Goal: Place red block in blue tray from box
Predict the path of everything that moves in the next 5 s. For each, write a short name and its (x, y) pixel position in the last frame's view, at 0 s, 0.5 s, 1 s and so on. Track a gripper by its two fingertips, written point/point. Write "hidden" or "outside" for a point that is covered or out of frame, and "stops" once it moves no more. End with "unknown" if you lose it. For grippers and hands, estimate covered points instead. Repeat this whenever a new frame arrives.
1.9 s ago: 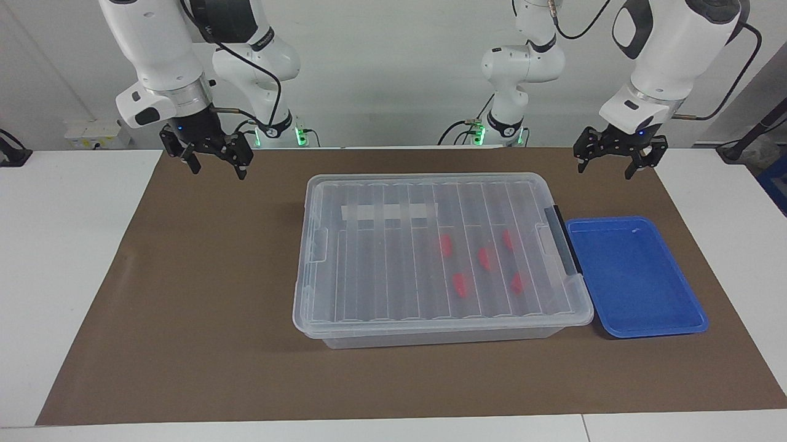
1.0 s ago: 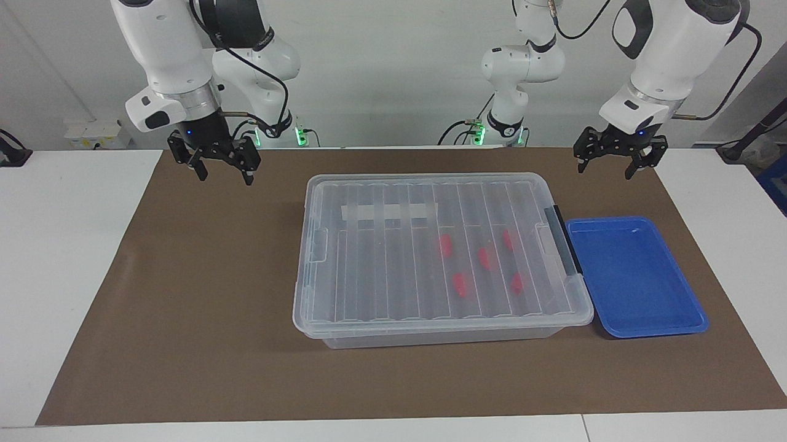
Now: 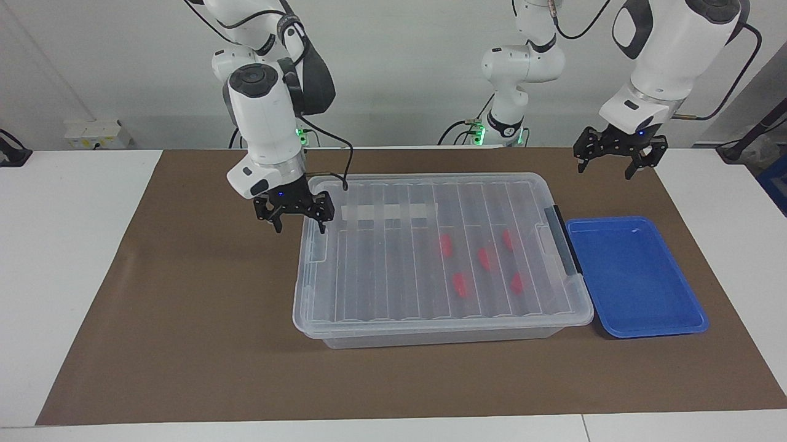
clear plastic lid: (437, 250) (437, 250) (414, 251) (369, 252) (348, 252) (333, 252) stops
robot's left gripper: (584, 169)/(628, 175) (584, 169)/(628, 175) (584, 169)/(628, 175) (582, 165)/(626, 170) (557, 175)/(598, 172) (505, 214)/(542, 211) (485, 244)/(518, 238) (474, 256)/(502, 247) (470, 256)/(496, 247) (469, 258)/(494, 250) (476, 260)/(486, 257)
robot's right gripper: (280, 230)/(321, 231) (270, 231)/(309, 232) (247, 232)/(288, 230) (205, 239)/(247, 231) (180, 240)/(222, 230) (172, 240)/(214, 230) (176, 233)/(220, 223) (196, 213)/(242, 212) (191, 178)/(237, 183) (202, 168)/(246, 172) (202, 169)/(246, 172)

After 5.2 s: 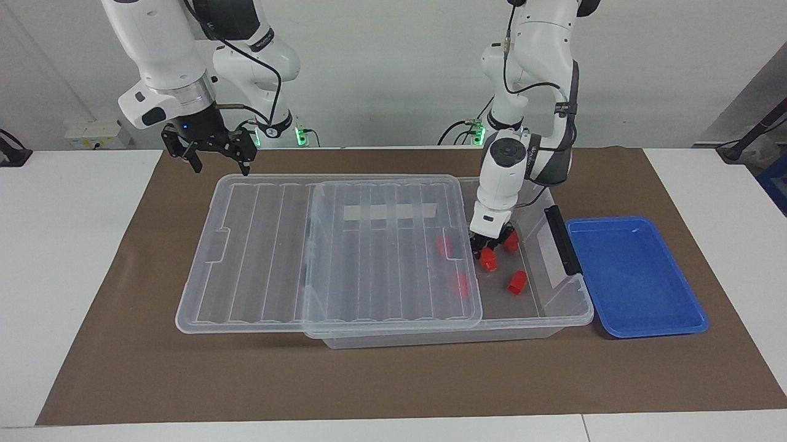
clear plastic lid: (332, 252) (332, 252) (332, 252) (332, 252) (332, 252) (332, 252) (336, 252) (359, 252) (392, 251) (421, 250) (432, 250)
red block: (488, 258) (521, 232) (589, 218) (648, 232) (631, 247) (625, 259) (622, 269) stops
robot's left gripper: (478, 257)/(488, 254) (503, 221)/(515, 217) (604, 202)/(619, 201) (638, 230)/(651, 229) (621, 244)/(633, 243) (615, 258)/(627, 257) (613, 266)/(624, 265) (605, 265)/(630, 264) (630, 225)/(660, 225) (609, 176)/(651, 179) (604, 173)/(646, 175)
robot's right gripper: (201, 169)/(245, 172) (199, 170)/(243, 173) (198, 173)/(242, 176) (196, 191)/(223, 194) (185, 220)/(185, 220) (179, 241)/(180, 241) (193, 249)/(193, 249) (225, 248)/(226, 248) (260, 244)/(260, 244) (285, 240)/(285, 239) (298, 236)/(298, 236)

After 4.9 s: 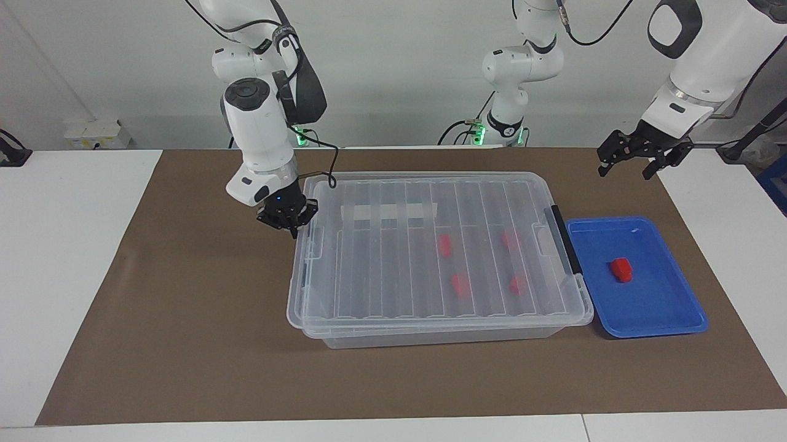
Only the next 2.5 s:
robot's left gripper: (605, 173)/(646, 175) (570, 176)/(611, 180) (572, 179)/(613, 182) (571, 188)/(612, 192) (573, 185)/(615, 189) (575, 182)/(617, 186)
robot's right gripper: (295, 236)/(295, 236) (298, 236)/(298, 236) (282, 237)/(283, 237) (245, 218)/(263, 218) (207, 166)/(251, 168) (190, 158)/(235, 161)

